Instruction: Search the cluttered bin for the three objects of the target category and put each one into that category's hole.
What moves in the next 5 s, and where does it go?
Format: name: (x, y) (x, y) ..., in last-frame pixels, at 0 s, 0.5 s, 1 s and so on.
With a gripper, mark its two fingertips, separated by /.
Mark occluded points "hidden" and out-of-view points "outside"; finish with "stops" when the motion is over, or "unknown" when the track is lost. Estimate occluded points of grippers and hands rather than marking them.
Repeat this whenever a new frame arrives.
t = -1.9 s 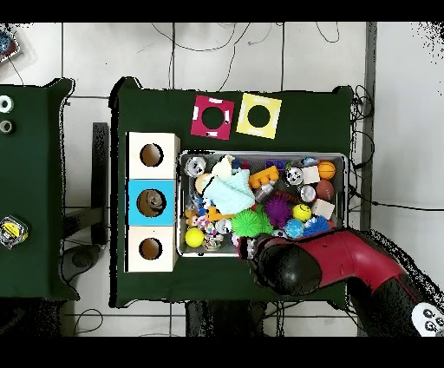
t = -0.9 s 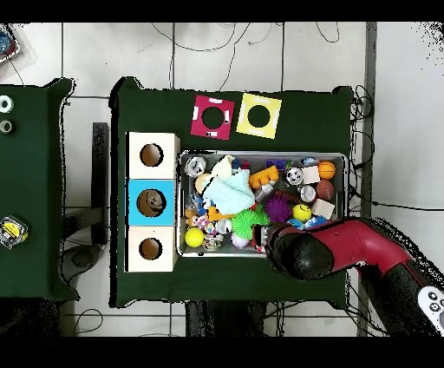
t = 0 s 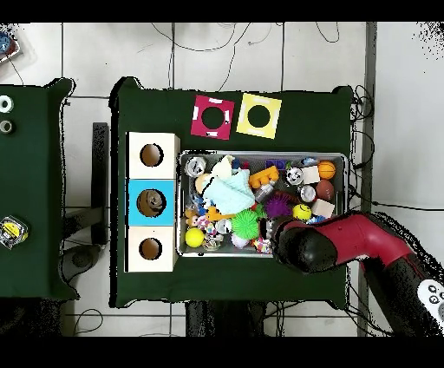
gripper: (264, 218)/(278, 216) (257, 218)/(271, 216) (257, 220)/(271, 217) (263, 220)/(276, 218) (265, 223)/(278, 221) (261, 234)/(275, 231) (257, 242)/(270, 238) (254, 244)/(266, 239) (255, 243)/(267, 239) (261, 241)/(263, 240) (268, 239)/(270, 239)

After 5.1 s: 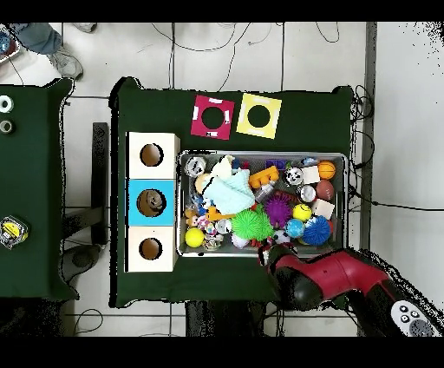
multicolored patterned ball: (268, 249) (277, 249) (271, 242) (240, 235) hidden hidden hidden hidden hidden hidden (150, 221)
gripper: (270, 239)/(272, 238) (282, 238)/(284, 238) (280, 239)/(283, 240) (246, 227)/(249, 227) (186, 216)/(189, 216) (163, 199)/(166, 199) (179, 188)/(182, 188) (170, 193)/(173, 193) (144, 204)/(146, 204) (150, 210)/(153, 211) (163, 214)/(165, 214)

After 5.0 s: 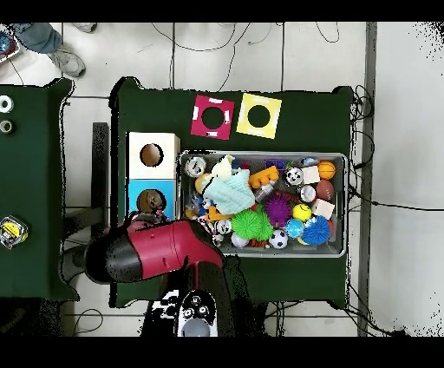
multicolored patterned ball: (150, 221) (150, 235) (150, 244) (150, 246) (150, 247) (149, 247) (151, 248) (154, 249) (154, 249) hidden hidden
gripper: (163, 214)/(165, 214) (166, 229)/(168, 230) (164, 241)/(167, 241) (161, 241)/(163, 242) (153, 242)/(155, 243) (152, 245)/(154, 246) (153, 245)/(157, 246) (150, 244)/(162, 247) (151, 244)/(163, 248) (161, 243)/(162, 244) (162, 243)/(162, 243)

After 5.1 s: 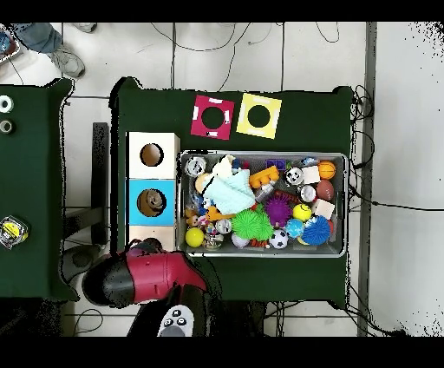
gripper: (162, 244)/(162, 244) (172, 247)/(172, 247) (185, 244)/(185, 244) (200, 224)/(200, 224) (232, 203)/(232, 203) (254, 209)/(254, 209) (269, 219)/(269, 219) (265, 227)/(265, 227) (250, 226)/(250, 226) (247, 226)/(247, 226) (234, 225)/(247, 228)

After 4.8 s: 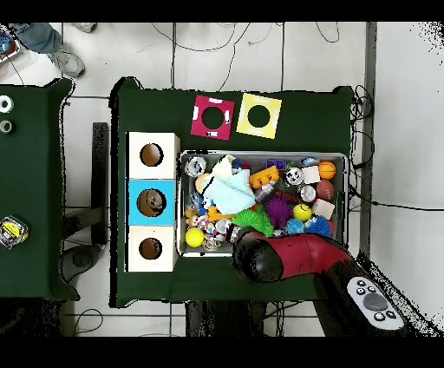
orange arch-shaped block: (223, 212) (223, 212) (224, 211) (227, 208) (230, 201) (231, 192) (227, 189) (234, 191) (245, 191) (237, 187) (237, 187)
light blue and cream cloth: (228, 188) (228, 188) (229, 188) (230, 186) (233, 182) (233, 178) (232, 176) (234, 177) stops
gripper: (237, 225)/(250, 228) (228, 224)/(241, 227) (223, 220)/(236, 222) (227, 216)/(239, 220) (232, 208)/(245, 212) (230, 195)/(243, 199) (223, 194)/(235, 197) (234, 190)/(247, 194) (266, 187)/(278, 193) (250, 182)/(262, 186) (248, 181)/(261, 185)

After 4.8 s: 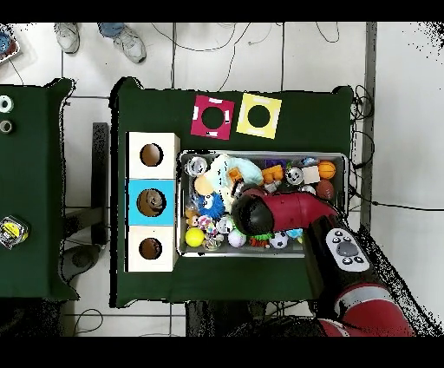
orange arch-shaped block: (234, 186) (243, 187) (250, 186) (283, 200) (305, 214) (306, 221) (298, 222) (295, 222) (294, 219) (299, 207) (308, 197)
light blue and cream cloth: (234, 178) (238, 178) (240, 178) stops
gripper: (245, 181)/(258, 185) (256, 182)/(265, 185) (263, 182)/(264, 182) (300, 197)/(301, 197) (325, 220)/(326, 220) (311, 220)/(312, 220) (303, 220)/(304, 221) (301, 220)/(302, 220) (300, 212)/(301, 213) (307, 197)/(308, 197) (319, 189)/(319, 190)

